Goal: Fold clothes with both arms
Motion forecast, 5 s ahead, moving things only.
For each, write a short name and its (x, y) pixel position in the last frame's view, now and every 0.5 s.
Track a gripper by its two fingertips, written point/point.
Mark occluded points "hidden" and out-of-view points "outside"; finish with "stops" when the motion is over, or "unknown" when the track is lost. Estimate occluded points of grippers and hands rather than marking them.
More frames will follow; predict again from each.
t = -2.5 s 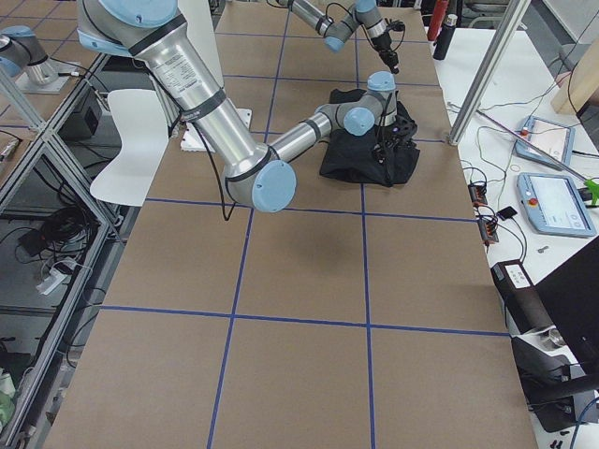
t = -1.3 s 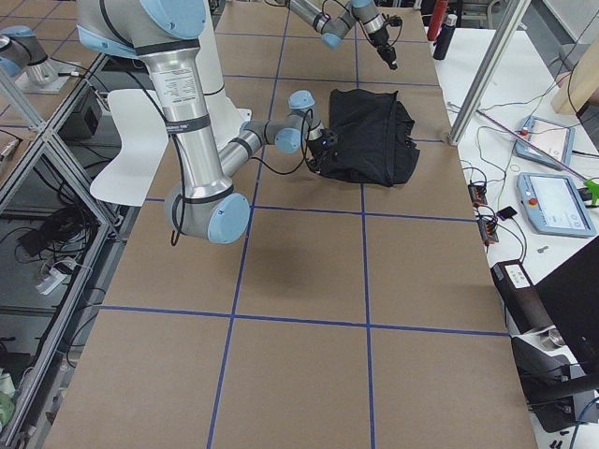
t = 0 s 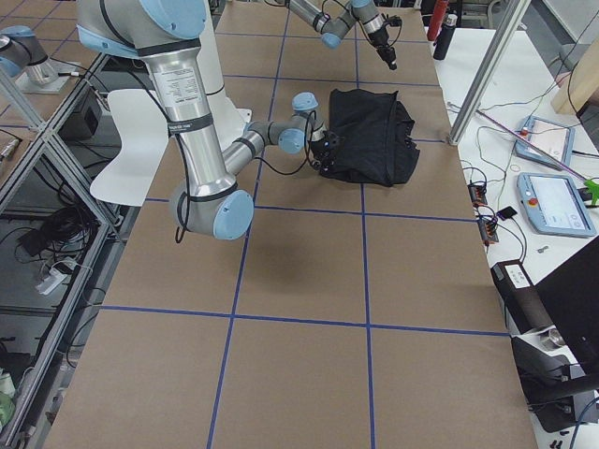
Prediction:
black garment: (370, 138) (356, 144) (342, 150) (328, 155) (313, 157) (298, 160) stops
robot's left gripper: (391, 69)/(394, 70) (392, 69)/(394, 69) (389, 68)/(391, 68) (381, 68)/(383, 68) (372, 68)/(374, 67) (353, 76)/(356, 75) (323, 95)/(327, 97) (308, 103)/(311, 106) (306, 105)/(309, 109) (307, 108)/(310, 111) (312, 107)/(312, 107)
robot's right gripper: (331, 170)/(329, 172) (326, 166)/(326, 166) (300, 166)/(300, 166) (253, 164)/(252, 164) (221, 161)/(221, 162) (242, 153)/(233, 160) (290, 132)/(272, 146) (302, 132)/(283, 146) stops

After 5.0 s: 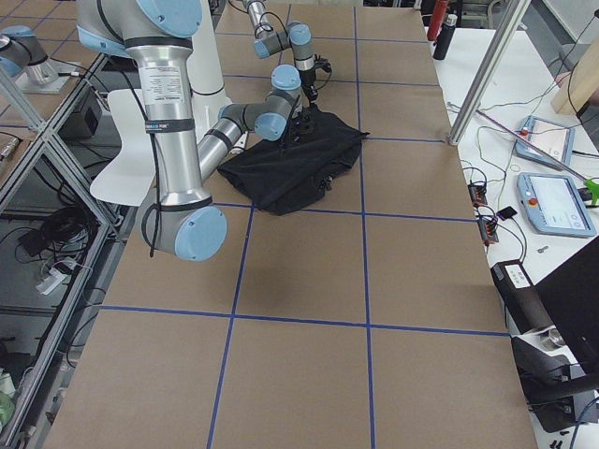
black garment: (294, 161) (314, 154) (334, 147) (345, 144) stops
robot's left gripper: (312, 107)/(312, 107) (334, 96)/(334, 96) (380, 98)/(380, 98) (406, 106)/(406, 106) (400, 93)/(403, 97) (381, 80)/(383, 83) (370, 70)/(371, 72) stops
robot's right gripper: (302, 133)/(284, 147) (302, 134)/(284, 147) (303, 133)/(284, 147) (304, 132)/(286, 146) (311, 127)/(293, 142) (291, 133)/(281, 149) (281, 139)/(282, 149) (283, 145)/(286, 150) stops

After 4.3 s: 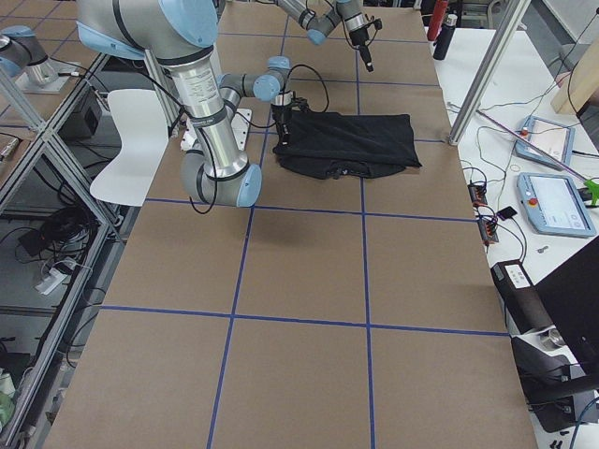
robot's right gripper: (282, 147)/(284, 150) (283, 147)/(283, 147) (282, 146)/(282, 147) (279, 145)/(282, 150) (280, 149)/(280, 149) (282, 151)/(282, 151) (272, 158)/(272, 158) (273, 157)/(273, 160) (279, 146)/(275, 155) (288, 149)/(277, 157) (287, 153)/(274, 162)

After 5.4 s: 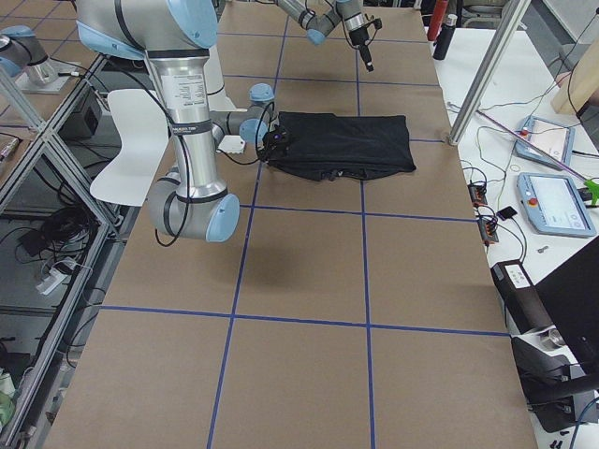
robot's left gripper: (368, 70)/(370, 72) (368, 69)/(370, 72) (368, 69)/(370, 72) (368, 69)/(370, 71) (353, 69)/(358, 68) (310, 91)/(317, 89) (278, 108)/(285, 107) (270, 115)/(277, 115) (271, 115)/(277, 116) stops

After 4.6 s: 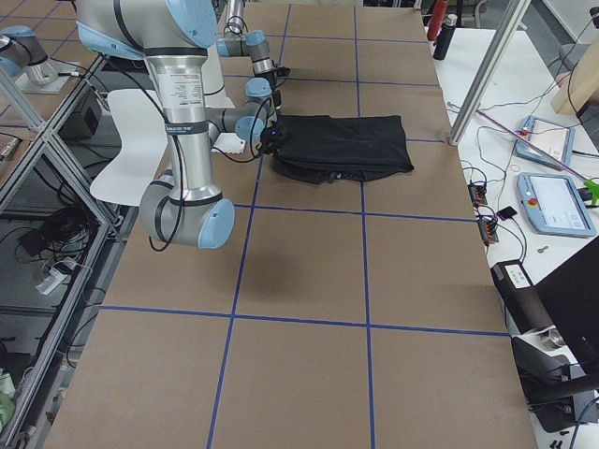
black garment: (339, 148) (339, 148) (339, 148) (336, 147) (327, 146) (330, 146) (333, 145) (336, 145) (340, 147) stops
robot's left gripper: (273, 116)/(278, 116) (275, 116)/(279, 116) (279, 116)/(279, 116) (277, 108)/(277, 108) (270, 97)/(270, 97) (264, 83)/(264, 83) (282, 75)/(282, 75) (308, 78)/(308, 78) (335, 85)/(336, 85) (367, 95)/(370, 94) (380, 86)/(391, 85)
robot's right gripper: (275, 157)/(275, 157) (275, 157)/(275, 157) (275, 156)/(275, 157) (274, 156)/(273, 156) (263, 145)/(262, 145) (258, 133)/(257, 133) (282, 129)/(281, 129) (316, 131)/(315, 132) (339, 140)/(338, 140) (376, 152)/(373, 154) (404, 140)/(387, 150)

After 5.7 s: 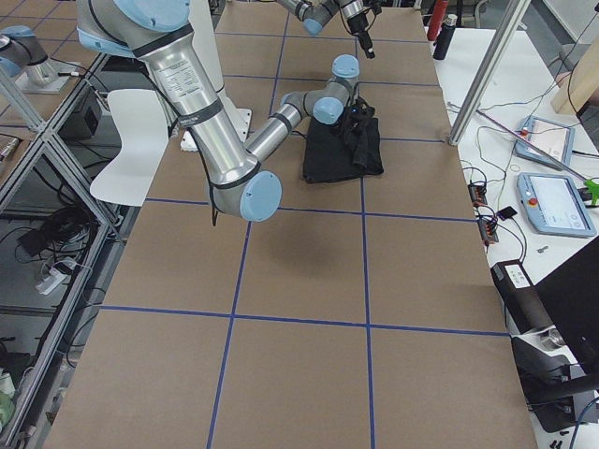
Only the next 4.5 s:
robot's left gripper: (369, 58)/(372, 58) (366, 38)/(367, 40) (363, 34)/(363, 36) (363, 33)/(363, 35) (362, 33)/(362, 36) (362, 31)/(359, 35) (360, 16)/(353, 24) outside/(348, 6) outside outside
robot's right gripper: (352, 125)/(337, 137) (330, 127)/(328, 128) (351, 133)/(351, 133) (383, 130)/(383, 130) (394, 121)/(394, 121) (379, 138)/(379, 138) (358, 176)/(358, 176) (340, 221)/(339, 231) (324, 245)/(324, 274) (322, 257)/(318, 288)

